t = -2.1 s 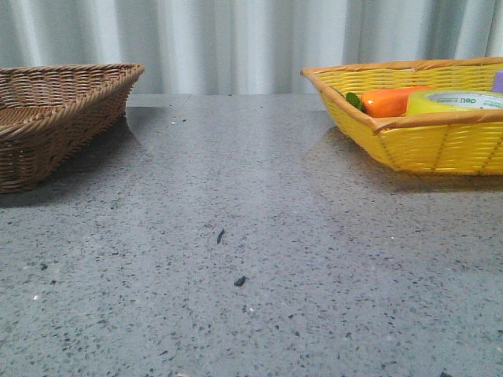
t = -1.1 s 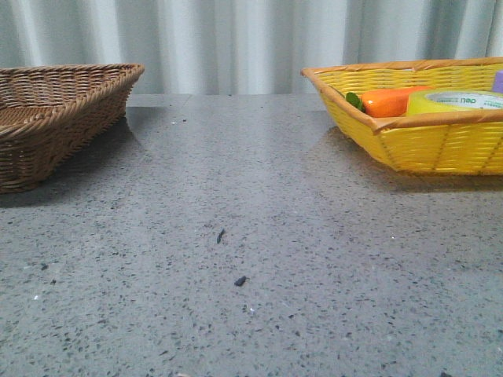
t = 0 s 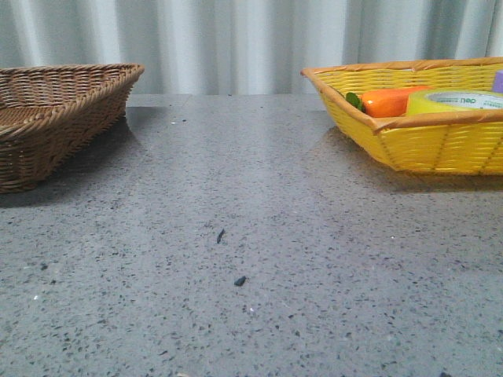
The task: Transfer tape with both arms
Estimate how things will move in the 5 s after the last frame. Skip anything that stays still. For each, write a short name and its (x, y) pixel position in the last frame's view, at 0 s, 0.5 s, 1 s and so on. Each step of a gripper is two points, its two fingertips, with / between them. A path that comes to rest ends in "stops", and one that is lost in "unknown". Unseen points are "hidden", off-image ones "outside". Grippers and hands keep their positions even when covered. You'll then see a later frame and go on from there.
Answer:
yellow tape roll: (461, 119) (461, 119) (461, 119) (461, 119) (461, 119) (446, 119) (372, 115) (299, 111) (240, 111) (238, 123) (237, 136)
right gripper: outside outside outside outside outside (386, 104)/(444, 107) (314, 103)/(360, 103) (242, 102)/(276, 99) (184, 101)/(208, 96) outside outside

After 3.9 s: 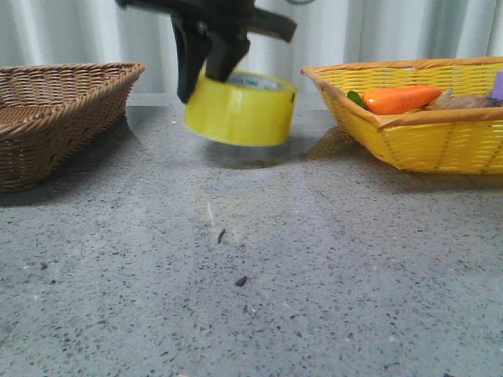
yellow tape roll: (240, 108) (239, 121) (237, 133) (237, 143) (237, 143) (236, 137) (232, 104) (121, 99) (9, 93) (0, 110) (0, 115)
left gripper: outside outside outside outside (178, 53)/(222, 37) (175, 118)/(214, 113) (187, 83)/(208, 80) outside outside outside outside

